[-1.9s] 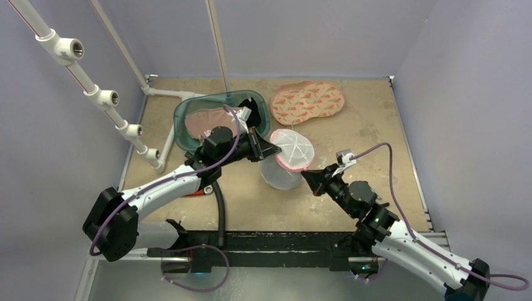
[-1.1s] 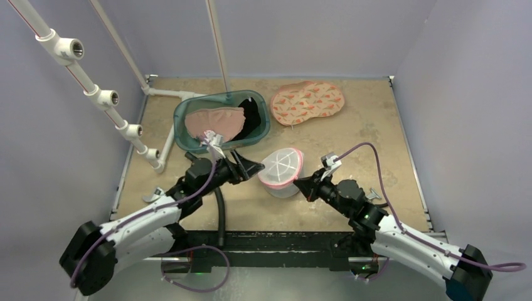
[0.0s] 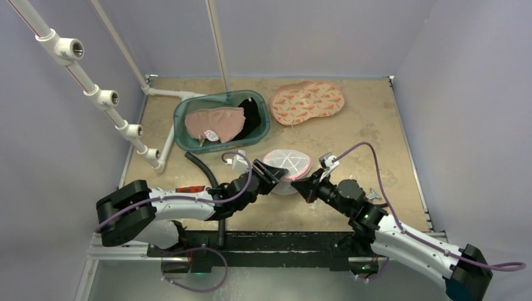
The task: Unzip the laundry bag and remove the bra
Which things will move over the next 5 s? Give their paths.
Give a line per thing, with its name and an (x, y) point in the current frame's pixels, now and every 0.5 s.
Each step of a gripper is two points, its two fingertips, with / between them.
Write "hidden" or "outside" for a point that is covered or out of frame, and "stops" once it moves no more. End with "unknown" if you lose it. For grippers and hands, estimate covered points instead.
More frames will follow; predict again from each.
white mesh laundry bag with pink zipper: (287, 171) (279, 171) (277, 171) (283, 164) (284, 168) (284, 168) (285, 168) (285, 168) (280, 165) (275, 163) (272, 160)
robot's left gripper: (281, 175)/(286, 170) (274, 163)/(275, 163) (270, 161)/(271, 161) (261, 157)/(268, 154) (274, 158)/(284, 154) (281, 173)/(297, 170) (280, 178)/(297, 174) (282, 174)/(295, 169) (287, 168)/(288, 167) (278, 160)/(279, 159) (269, 157)/(270, 157)
robot's right gripper: (291, 182)/(291, 182) (295, 178)/(295, 178) (301, 176)/(301, 176) (300, 177)/(300, 177) (296, 179)/(296, 179) (295, 180)/(295, 180) (295, 180)/(295, 180) (295, 179)/(295, 179) (295, 180)/(295, 180) (296, 176)/(296, 176) (296, 175)/(296, 175)

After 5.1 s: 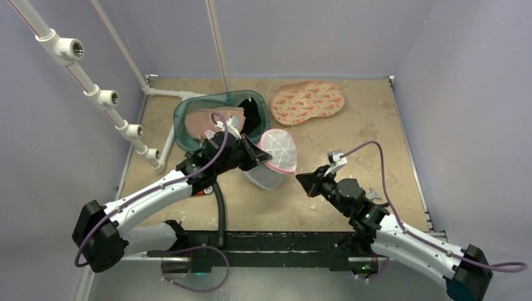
white mesh laundry bag with pink zipper: (272, 160) (273, 159) (274, 160) (284, 148) (279, 170) (282, 171) stops
robot's left gripper: (270, 157)/(270, 156) (271, 158)/(271, 158) (276, 158)/(276, 158) (282, 152)/(283, 153) (270, 169)/(279, 170) (250, 166)/(261, 166) (241, 179)/(245, 178) (238, 177)/(242, 177) (241, 161)/(256, 164) (257, 157)/(271, 170) (270, 165)/(280, 181)
robot's right gripper: (297, 175)/(297, 175) (300, 172)/(300, 172) (293, 169)/(310, 166) (299, 160)/(318, 156) (300, 166)/(319, 163) (293, 168)/(311, 167) (279, 173)/(294, 168) (282, 175)/(298, 170) (280, 170)/(293, 170) (285, 173)/(286, 173) (287, 166)/(287, 166)

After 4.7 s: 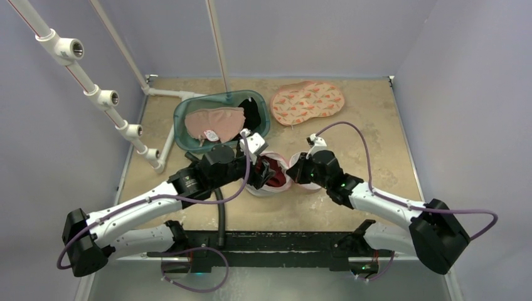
maroon bra: (269, 172) hidden hidden hidden (265, 166) (272, 167) (277, 166) (278, 156) (275, 135) (274, 131) (276, 142)
robot's left gripper: (262, 157)/(275, 172) (274, 170)/(282, 186) (275, 171)/(282, 185) (275, 171)/(281, 180) (276, 174)/(277, 175) (277, 164)/(278, 164) (278, 148)/(279, 149) (276, 139)/(277, 140) (264, 115)/(265, 116) (265, 120)/(266, 121) (270, 134)/(271, 136)
robot's right gripper: (287, 171)/(287, 171) (286, 167)/(286, 167) (286, 167)/(286, 167) (287, 168)/(287, 168) (289, 170)/(289, 170) (285, 174)/(293, 173) (285, 172)/(300, 169) (294, 170)/(309, 163) (306, 160)/(320, 152) (307, 138)/(321, 134) (293, 133)/(307, 132)

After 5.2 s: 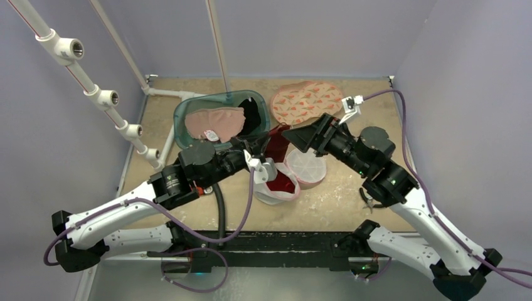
maroon bra: (277, 148) (268, 141) (260, 134) (253, 129) (268, 142) (284, 155) (296, 166) (295, 162) (292, 159) (288, 155) (273, 129)
robot's left gripper: (271, 134)/(271, 135) (276, 138)/(276, 139) (276, 138)/(277, 139) (274, 132)/(282, 152) (254, 114)/(276, 142) (288, 113)/(293, 147) (290, 153)/(285, 180) (282, 143)/(287, 169) (281, 140)/(287, 159) (285, 149)/(286, 152) (262, 114)/(265, 116)
robot's right gripper: (285, 131)/(298, 133) (273, 124)/(282, 132) (271, 129)/(277, 134) (276, 132)/(276, 132) (302, 132)/(302, 132) (313, 154)/(313, 154) (312, 155)/(312, 155) (313, 151)/(313, 151) (309, 149)/(309, 149) (302, 160)/(314, 140) (320, 156)/(339, 139)

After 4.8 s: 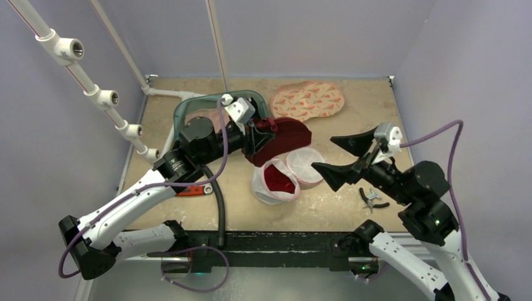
maroon bra: (281, 139) (257, 111) (243, 104) (241, 113) (239, 119) (236, 121) (234, 122) stops
robot's left gripper: (273, 131)/(275, 133) (243, 99)/(246, 99) (232, 96)/(235, 95) (240, 107)/(243, 107) (236, 111)/(238, 111) (219, 114)/(237, 115) (208, 93)/(232, 94) (245, 118)/(247, 118) (249, 120)/(250, 120) (248, 112)/(253, 111) (255, 134)/(271, 140)
robot's right gripper: (313, 160)/(330, 137) (303, 168)/(319, 161) (300, 174)/(313, 168) (299, 176)/(313, 169) (299, 177)/(313, 169) (298, 178)/(312, 170) (298, 178)/(312, 170) (296, 177)/(310, 170) (295, 179)/(309, 173) (301, 174)/(316, 173) (300, 174)/(317, 173)

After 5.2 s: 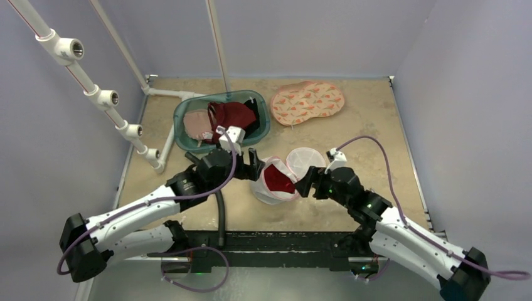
white mesh laundry bag with pink zipper: (287, 175) (287, 175) (287, 175) (285, 176) (286, 177) (285, 177) (285, 178) (284, 179) (286, 181) (288, 183) (289, 186)
robot's left gripper: (243, 156)/(264, 162) (249, 170)/(269, 176) (251, 178)/(263, 181) (245, 185)/(253, 186) (255, 164)/(273, 171) (265, 172)/(279, 178) (258, 168)/(275, 175) (260, 176)/(275, 183) (267, 182)/(272, 184) (272, 179)/(273, 180) (276, 182)/(277, 183)
robot's right gripper: (294, 184)/(311, 184) (292, 185)/(306, 186) (295, 184)/(301, 185) (297, 182)/(297, 182) (296, 184)/(296, 184) (296, 184)/(296, 184) (296, 185)/(296, 185) (296, 185)/(296, 185) (296, 185)/(296, 185) (292, 182)/(305, 180) (295, 175)/(309, 175)

